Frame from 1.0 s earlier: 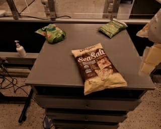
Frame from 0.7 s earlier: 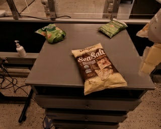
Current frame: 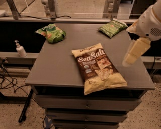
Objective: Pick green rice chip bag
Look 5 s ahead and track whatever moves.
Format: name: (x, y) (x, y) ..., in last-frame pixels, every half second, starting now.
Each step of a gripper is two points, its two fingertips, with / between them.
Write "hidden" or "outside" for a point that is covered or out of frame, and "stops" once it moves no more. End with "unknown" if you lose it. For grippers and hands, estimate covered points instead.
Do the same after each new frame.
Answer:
robot gripper: (126, 65)/(124, 62) (109, 56)/(107, 54) (91, 47)/(89, 45) (80, 42)/(78, 40) (72, 42)/(71, 40) (63, 43)/(61, 41) (55, 46)/(55, 44) (55, 45)/(55, 42) (57, 43)/(56, 39) (57, 40)/(56, 36) (59, 38)/(58, 35)

